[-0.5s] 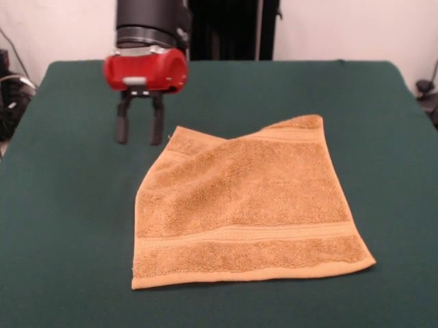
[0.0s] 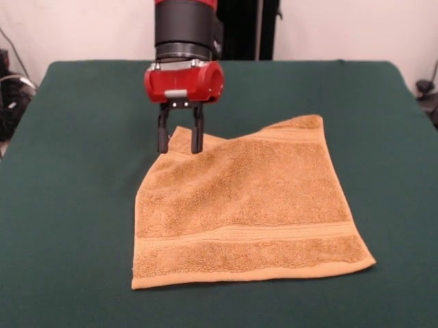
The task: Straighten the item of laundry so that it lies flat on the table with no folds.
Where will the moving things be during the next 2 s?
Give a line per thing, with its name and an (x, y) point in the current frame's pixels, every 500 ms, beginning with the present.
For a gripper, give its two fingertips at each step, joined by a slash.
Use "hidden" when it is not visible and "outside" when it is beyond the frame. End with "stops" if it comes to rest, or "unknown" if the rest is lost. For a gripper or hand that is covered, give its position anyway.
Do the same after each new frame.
gripper: (192, 151)/(167, 151) (181, 151)/(158, 151) (192, 150)/(171, 150) stops

